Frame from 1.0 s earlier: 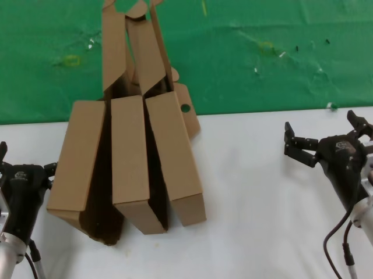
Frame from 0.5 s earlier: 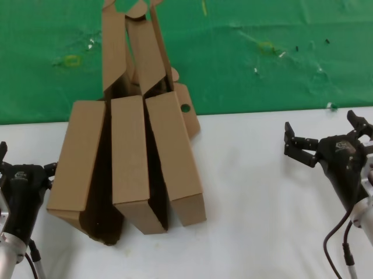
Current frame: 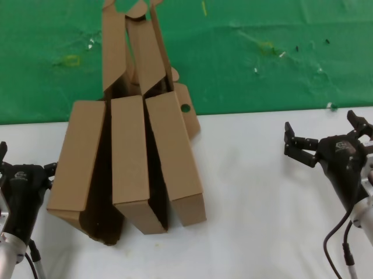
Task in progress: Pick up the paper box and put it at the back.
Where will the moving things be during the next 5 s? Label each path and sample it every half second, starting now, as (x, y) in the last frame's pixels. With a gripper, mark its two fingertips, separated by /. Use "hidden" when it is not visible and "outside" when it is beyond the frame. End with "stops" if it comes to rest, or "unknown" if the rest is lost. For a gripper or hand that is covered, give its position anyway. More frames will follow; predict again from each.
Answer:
brown cardboard box with open lid: (175, 135) (175, 135) (175, 135) (175, 135) (175, 135) (175, 135) (175, 135) (175, 135) (182, 133) (194, 130) (205, 126)
robot's left gripper: (6, 146)/(74, 145) (6, 146)/(74, 145) (7, 146)/(74, 145) (12, 144)/(70, 142) (22, 140)/(63, 139) (37, 137)/(51, 137) (41, 137)/(46, 136) stops
robot's right gripper: (294, 124)/(356, 113) (294, 124)/(356, 113) (304, 124)/(368, 113) (317, 127)/outside (299, 159)/(354, 111) (252, 214)/(286, 157) (211, 242)/(235, 177) (193, 243)/(214, 180) (189, 231)/(203, 188) (190, 219)/(196, 199) (192, 211)/(195, 204)

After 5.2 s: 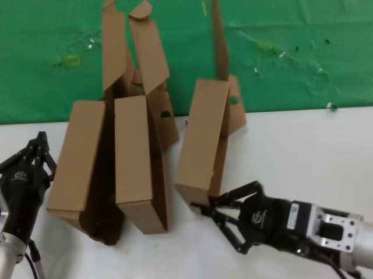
brown cardboard box with open lid: (210, 125) (251, 97) (293, 68) (297, 52) (277, 46) (264, 50) (259, 55) (256, 58) stops
robot's left gripper: (42, 136)/(46, 136) (42, 136)/(46, 136) (42, 136)/(46, 136) (42, 136)/(46, 136) (42, 136)/(46, 136) (42, 136)/(46, 136) (42, 136)/(46, 136) (42, 136)/(46, 136) (41, 136)/(46, 136) (38, 137)/(49, 137) (26, 139)/(59, 138)
robot's right gripper: (198, 201)/(200, 196) (238, 152)/(240, 147) (293, 126)/(294, 121) (298, 93)/(299, 89) (277, 99)/(277, 95) (263, 101)/(263, 97) (261, 98)/(262, 89) (233, 78)/(240, 47) (228, 64)/(257, 10) (213, 72)/(252, 10) (206, 77)/(253, 20)

